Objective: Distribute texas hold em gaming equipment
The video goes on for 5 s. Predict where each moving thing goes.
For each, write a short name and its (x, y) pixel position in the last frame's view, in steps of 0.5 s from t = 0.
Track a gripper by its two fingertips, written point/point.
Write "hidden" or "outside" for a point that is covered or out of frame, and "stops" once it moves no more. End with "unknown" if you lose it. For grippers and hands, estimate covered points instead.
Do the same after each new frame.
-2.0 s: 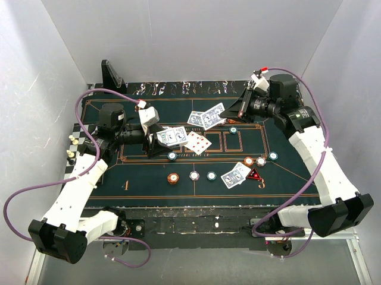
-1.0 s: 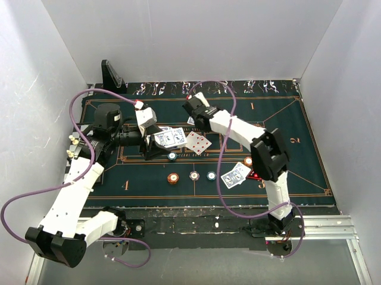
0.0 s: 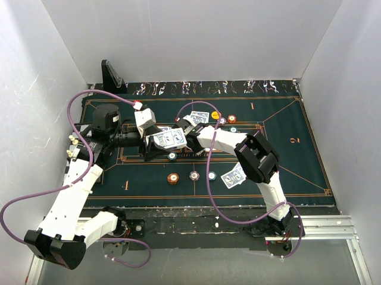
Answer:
red-suit number card: (199, 146) (193, 151) stops
right gripper: (198, 151)/(200, 151) (193, 156)/(201, 150) (196, 141)/(207, 138) (208, 126)/(217, 134) (192, 133)/(201, 141) (178, 136)/(188, 144) (178, 135)/(187, 142) (183, 132)/(189, 138) (186, 129)/(192, 138) (180, 134)/(187, 139) (181, 135)/(184, 138)

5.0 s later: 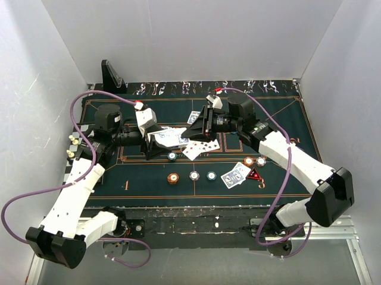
court picture card: (174, 137) (182, 136) (188, 135) (192, 134) (195, 133) (197, 129) (208, 117) (229, 122) (227, 137) (223, 142) (219, 146)
blue-backed playing card: hidden (171, 137) (173, 136) (175, 136) stops
right gripper: (181, 135)/(184, 138) (188, 134)/(190, 136) (194, 133)/(195, 135) (199, 131)/(200, 133) (202, 131)/(203, 132) (204, 126)/(205, 128) (215, 115)/(217, 116) (231, 118)/(233, 119) (220, 133)/(221, 133) (213, 141)/(215, 141) (208, 146)/(210, 145)

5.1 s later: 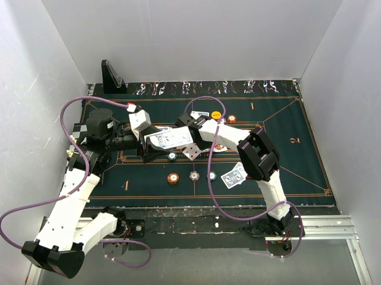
right gripper: (207, 147)/(209, 147) (204, 153)/(208, 150) (199, 152)/(209, 148) (204, 145)/(215, 141) (219, 144)/(232, 148) (204, 126)/(217, 132) (183, 137)/(195, 143) (180, 135)/(191, 141) (173, 139)/(187, 145) (178, 139)/(189, 143) (178, 138)/(187, 141)

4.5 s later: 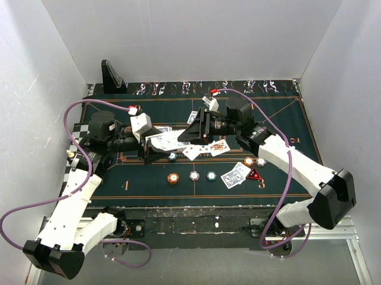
blue-backed playing card: (177, 139) (179, 138) (180, 136) (186, 135) (193, 133) (196, 133) (195, 134) (198, 133) (203, 132) (207, 131) (215, 124)
right gripper: (178, 139)/(189, 143) (178, 138)/(187, 141) (179, 136)/(184, 139) (185, 135)/(189, 137) (192, 134)/(195, 136) (196, 133)/(198, 135) (195, 134)/(196, 136) (198, 134)/(199, 135) (203, 133)/(204, 135) (207, 132)/(209, 134) (215, 125)/(216, 127)

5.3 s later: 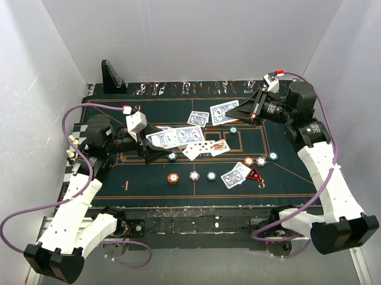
deck of blue-backed cards: (165, 140) (164, 140) (164, 140) (164, 140) (164, 140) (164, 140) (164, 142) (165, 145) (159, 157) (158, 169) (159, 164)
blue-backed playing card: (225, 113) (221, 132) (217, 141) (217, 144) stops
left gripper: (164, 131)/(172, 152) (164, 131)/(171, 152) (164, 131)/(171, 152) (164, 131)/(171, 153) (164, 131)/(171, 153) (164, 131)/(171, 153) (164, 133)/(171, 154) (163, 136)/(170, 157) (157, 150)/(162, 169) (156, 161)/(159, 180) (157, 156)/(161, 175)
right gripper: (225, 113)/(226, 115) (221, 132)/(222, 133) (219, 140)/(221, 141) (221, 135)/(228, 142) (205, 124)/(217, 128) (198, 127)/(210, 130) (195, 132)/(206, 134) (184, 140)/(197, 140) (214, 141)/(228, 142) (217, 143)/(231, 144) (192, 152)/(207, 152)

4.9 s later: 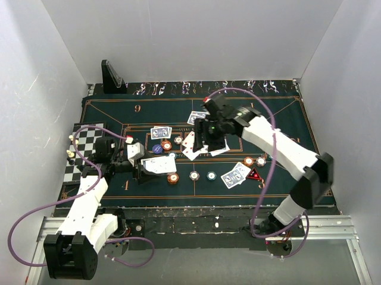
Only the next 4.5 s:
deck of blue-backed cards: (159, 165) (159, 158) (159, 153) (158, 148) (157, 144) (158, 147) (164, 158) (162, 169) (160, 180) (158, 188)
left gripper: (157, 157)/(161, 176) (157, 149)/(162, 169) (157, 144)/(163, 165) (155, 140)/(162, 160) (152, 137)/(161, 156) (155, 133)/(162, 154) (150, 131)/(157, 149) (145, 129)/(151, 142) (141, 127)/(146, 134) (138, 125)/(142, 129)
right gripper: (194, 151)/(209, 151) (180, 155)/(196, 155) (177, 140)/(186, 147) (163, 140)/(174, 148) (159, 141)/(166, 146) (158, 144)/(162, 148) (166, 152)/(169, 155) (162, 163)/(167, 164) (158, 175)/(164, 173) (155, 182)/(163, 179)

